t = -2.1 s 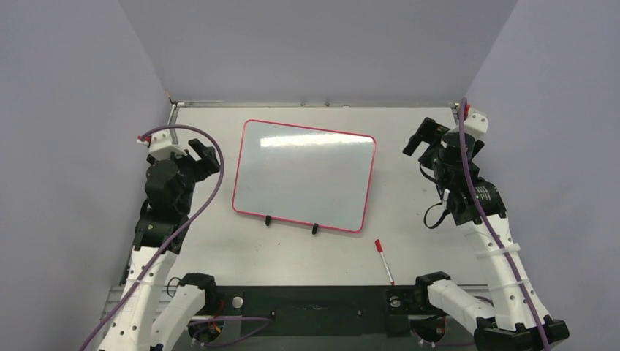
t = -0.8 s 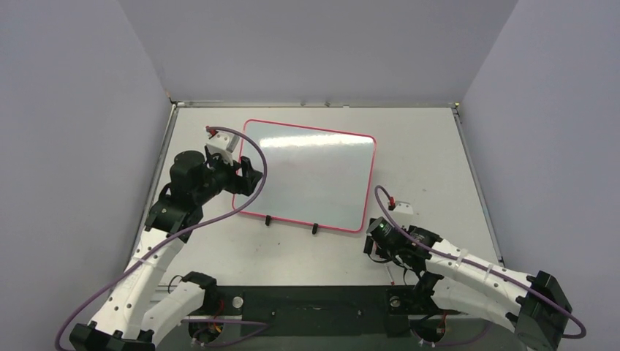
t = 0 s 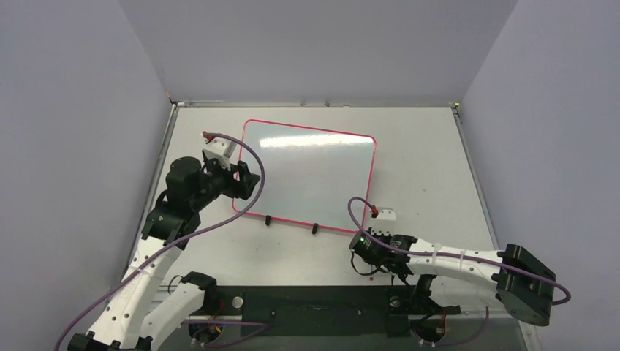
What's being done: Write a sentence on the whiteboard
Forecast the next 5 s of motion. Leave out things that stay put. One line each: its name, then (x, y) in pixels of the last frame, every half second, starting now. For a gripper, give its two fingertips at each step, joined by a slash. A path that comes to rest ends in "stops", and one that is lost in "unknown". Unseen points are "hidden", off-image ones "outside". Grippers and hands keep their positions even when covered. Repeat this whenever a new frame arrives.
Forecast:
white marker pen: hidden hidden (353, 233) (337, 228) (333, 224) (332, 221) (331, 218) (329, 216) (319, 179) (312, 147) (303, 122)
red marker cap: hidden hidden (346, 209) (326, 206) (321, 203) (320, 199) (319, 195) (317, 192) (300, 159) (285, 132) (270, 113)
robot's left gripper: (239, 166)/(259, 175) (248, 169)/(265, 178) (283, 173)/(293, 183) (317, 181)/(322, 189) (322, 182)/(326, 187) (321, 191)/(324, 194) (325, 196)/(326, 198) (324, 193)/(324, 195) (307, 157)/(308, 160) (291, 128)/(292, 129) (275, 104)/(275, 105)
robot's right gripper: (371, 252)/(373, 252) (361, 238)/(364, 238) (355, 226)/(358, 225) (330, 219)/(332, 217) (326, 214)/(328, 212) (324, 210)/(326, 209) (323, 209)/(325, 207) (312, 215)/(335, 196) (333, 189)/(359, 179) (354, 166)/(373, 158) (365, 155)/(375, 143)

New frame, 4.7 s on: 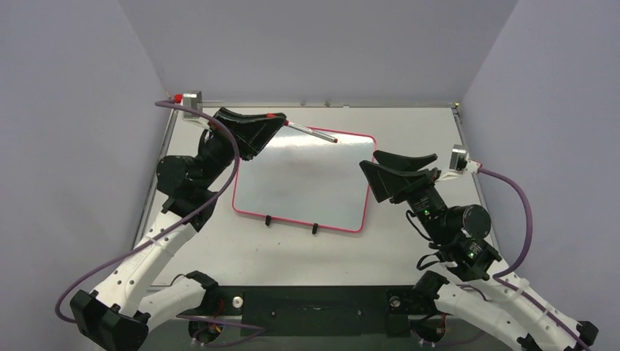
white marker pen: (307, 131) (298, 115) (309, 123) (317, 131) (321, 135) (322, 143) (323, 155) (324, 163) stops
red marker cap: (277, 118) (264, 109) (276, 115) (287, 122) (291, 123) (291, 132) (291, 150) (290, 161) stops
robot's left gripper: (283, 114)/(284, 115) (268, 103)/(268, 104) (281, 110)/(280, 111) (296, 116)/(295, 118) (298, 117)/(297, 119) (307, 128)/(305, 138) (300, 147)/(301, 159) (304, 162)/(303, 168) stops
robot's right gripper: (360, 160)/(374, 150) (361, 147)/(367, 133) (330, 128)/(332, 117) (320, 121)/(321, 115) (313, 120)/(314, 119) (316, 127)/(317, 126) (316, 138)/(317, 137) (310, 152)/(311, 150) (310, 156)/(311, 152) (307, 166)/(311, 157) (308, 165)/(311, 158)

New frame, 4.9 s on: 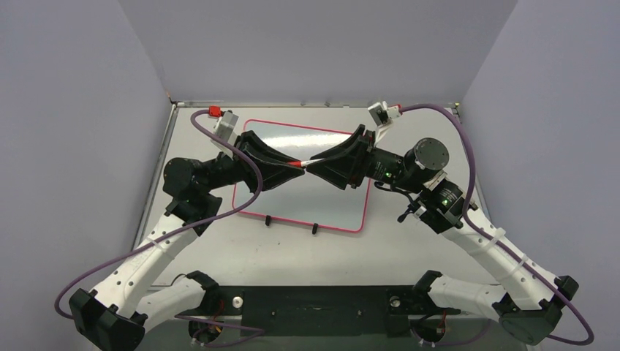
white marker pen: (326, 163) (326, 163) (326, 164) (326, 164) (325, 167) (331, 169) (329, 173) (327, 178) (329, 173) (339, 169) (350, 176)
red marker cap: (291, 165) (291, 164) (291, 163) (291, 163) (290, 167) (297, 169) (296, 173) (294, 177) (287, 176) (279, 170) hidden
robot's left gripper: (305, 164)/(304, 168) (305, 163)/(304, 168) (305, 162)/(305, 166) (306, 163)/(305, 167) (307, 164)/(306, 173) (301, 170)/(301, 184) (302, 173)/(300, 184) (303, 178)/(302, 182) (296, 175)/(297, 179) (279, 164)/(282, 168) (224, 173)/(228, 173)
robot's right gripper: (308, 165)/(311, 158) (307, 165)/(310, 158) (306, 165)/(309, 158) (307, 163)/(308, 160) (306, 164)/(306, 162) (314, 167)/(315, 165) (312, 178)/(313, 176) (309, 178)/(310, 175) (313, 172)/(314, 171) (331, 163)/(333, 163) (344, 170)/(346, 169)

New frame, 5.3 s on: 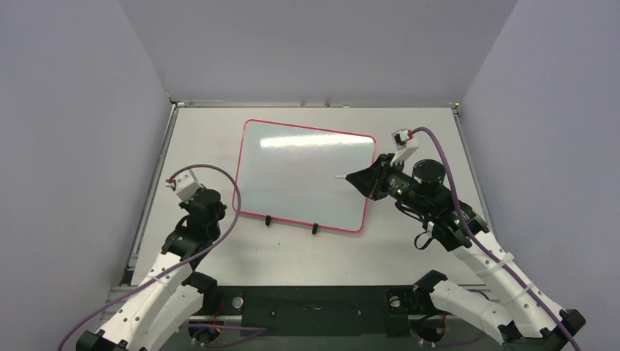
red-framed whiteboard: (304, 175) (304, 175) (304, 175) (304, 175) (304, 175) (304, 175) (302, 178) (300, 190) (302, 207) (305, 219) (307, 221)
white marker pen: (357, 180) (362, 184) (363, 185) (364, 185) (368, 187) (373, 189) (374, 191) (374, 191) (373, 191) (369, 188) (363, 184)
robot's left gripper: (207, 197)/(211, 195) (201, 214)/(204, 211) (192, 220)/(207, 202) (214, 186)/(233, 179) (269, 111)/(284, 120) (302, 119)/(312, 128) (301, 126)/(309, 135) (290, 139)/(299, 149) (284, 161)/(294, 169) (272, 173)/(285, 179) (280, 184)/(287, 188)
robot's right gripper: (348, 176)/(350, 176) (354, 180)/(357, 179) (354, 181)/(357, 180) (356, 181)/(359, 181) (359, 182)/(361, 181) (367, 186)/(370, 185) (367, 187)/(370, 187) (366, 188)/(369, 187) (366, 188)/(369, 187) (359, 184)/(362, 183) (354, 182)/(357, 181)

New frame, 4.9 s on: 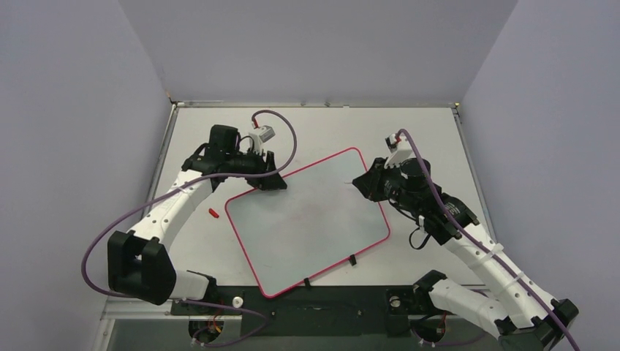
white marker pen: (363, 184) (360, 183) (355, 183) (346, 186) (327, 195) (311, 208) (302, 217) (292, 226) (286, 228) stops
robot's left gripper: (280, 182)/(287, 186) (281, 198)/(289, 202) stops
robot's right gripper: (355, 181)/(358, 181) (349, 180)/(352, 179) (346, 180)/(349, 179) (340, 179)/(343, 178) (316, 196)/(318, 193) (299, 207)/(301, 204) (291, 215)/(292, 212) (279, 228)/(280, 225) (274, 229)/(276, 225) stops

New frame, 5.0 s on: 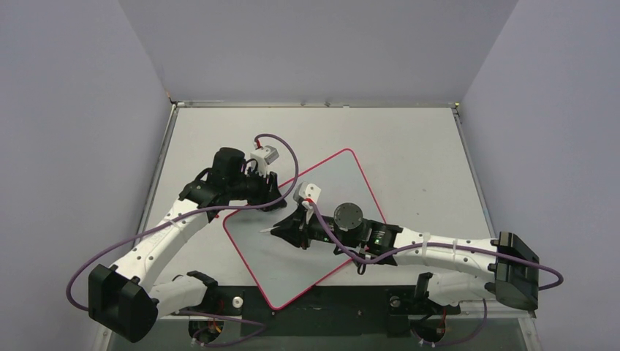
white marker pen: (283, 231) (281, 233) (280, 233) (277, 232) (273, 232) (269, 235) (267, 239) (267, 243) (275, 249) stops
robot's right gripper: (271, 231)/(273, 228) (270, 234)/(271, 230) (268, 233)/(269, 230) (266, 230)/(268, 227) (260, 232)/(262, 229) (258, 234)/(259, 231) (255, 239)/(257, 236) (255, 244)/(257, 240) (265, 247)/(266, 244) (269, 243)/(271, 239) (264, 252)/(265, 248)

